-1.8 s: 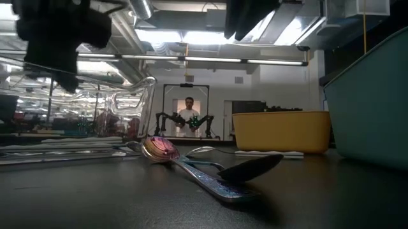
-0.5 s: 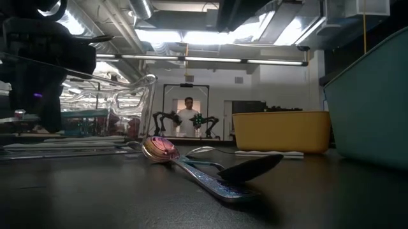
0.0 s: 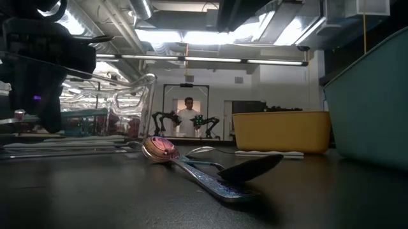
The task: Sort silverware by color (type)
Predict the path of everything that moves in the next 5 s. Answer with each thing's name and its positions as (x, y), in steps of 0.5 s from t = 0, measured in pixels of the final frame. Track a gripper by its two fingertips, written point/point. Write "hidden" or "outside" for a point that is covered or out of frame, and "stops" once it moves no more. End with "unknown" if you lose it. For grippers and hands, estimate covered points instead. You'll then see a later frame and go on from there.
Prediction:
clear plastic bin: (74, 107) (73, 100) (73, 97) (75, 113) stops
left gripper: (51, 133)/(57, 131) (52, 133)/(59, 132) (52, 132)/(60, 130) (61, 127)/(67, 125) (56, 70)/(66, 68) (102, 49)/(109, 48) (142, 39)/(147, 38) (160, 73)/(164, 71) (148, 100)/(155, 97) (139, 125)/(147, 124) (130, 127)/(143, 127)
right gripper: (219, 32)/(231, 32) (224, 34)/(235, 34) (240, 38)/(254, 37) (257, 29)/(270, 25) (260, 11)/(272, 10) (262, 25)/(272, 23) (259, 39)/(267, 38) (239, 57)/(243, 58) (234, 53)/(237, 55) stops

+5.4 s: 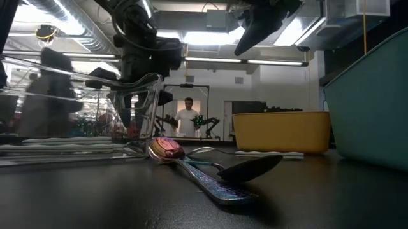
left gripper: (126, 128)/(139, 129) (127, 132)/(138, 135) (123, 146)/(136, 146) stops

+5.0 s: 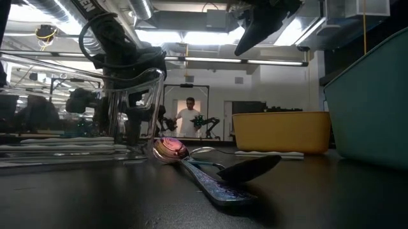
blue-handled spoon: (133, 148) (133, 148) (133, 147) (139, 140) (171, 109) (203, 79) (222, 61) (222, 61) (223, 63) stops
left gripper: (124, 148)/(135, 148) (127, 148)/(133, 148) (128, 148)/(133, 148) (134, 141)/(139, 141) (163, 116)/(167, 114) (192, 91)/(196, 87) (209, 76)/(213, 70) (209, 76)/(213, 70) (207, 80)/(211, 73) stops
right gripper: (235, 53)/(238, 55) (235, 53)/(238, 55) (234, 53)/(237, 55) (229, 51)/(232, 54) (221, 50)/(224, 56) (213, 48)/(216, 58) (208, 49)/(212, 60) (206, 53)/(212, 65) (213, 58)/(218, 71) (213, 62)/(218, 75) (210, 65)/(216, 78)

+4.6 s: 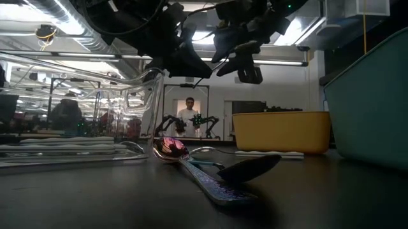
blue-handled spoon: (224, 62) (224, 66) (225, 70) (230, 68) (254, 62) (295, 34) (341, 21) (373, 47) hidden hidden hidden
left gripper: (208, 78)/(212, 72) (208, 80)/(212, 74) (207, 80)/(211, 72) (208, 81)/(210, 70) (206, 83)/(210, 74) stops
right gripper: (212, 62)/(217, 75) (211, 67)/(216, 79) (211, 74)/(215, 79) (215, 72)/(219, 75) (244, 69)/(248, 73) (284, 43)/(288, 46) (338, 24)/(342, 27) (372, 47)/(375, 50) outside outside outside

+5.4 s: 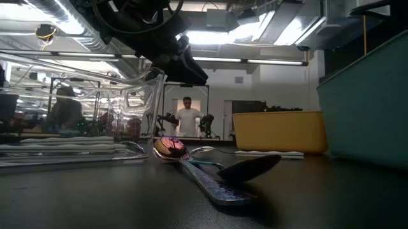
right gripper: outside outside outside outside outside outside outside (338, 22)/(344, 25) (304, 29)/(310, 33) (252, 34)/(256, 38) (238, 79)/(242, 82)

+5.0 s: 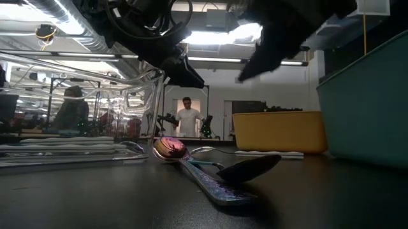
white-handled spoon: (244, 153) (244, 153) (244, 153) (244, 153) (244, 153) (244, 153) (243, 146) (238, 119) (224, 87) (207, 65) (194, 58)
left gripper: (202, 88)/(204, 83) (202, 88)/(204, 83) (202, 88)/(204, 83) (202, 88)/(204, 83) (202, 88)/(204, 83) (202, 88)/(204, 83) (204, 85)/(206, 80) (213, 69)/(215, 64) (217, 56)/(218, 46) (217, 52)/(216, 40) (216, 50)/(215, 36)
right gripper: (238, 79)/(242, 82) (245, 115)/(249, 119) (255, 132)/(261, 136) (264, 150)/(272, 153) (266, 153)/(275, 156) (269, 154)/(274, 156) (267, 147)/(272, 149) (260, 118)/(265, 120) (244, 85)/(250, 88) (228, 65)/(233, 68) (217, 55)/(222, 59)

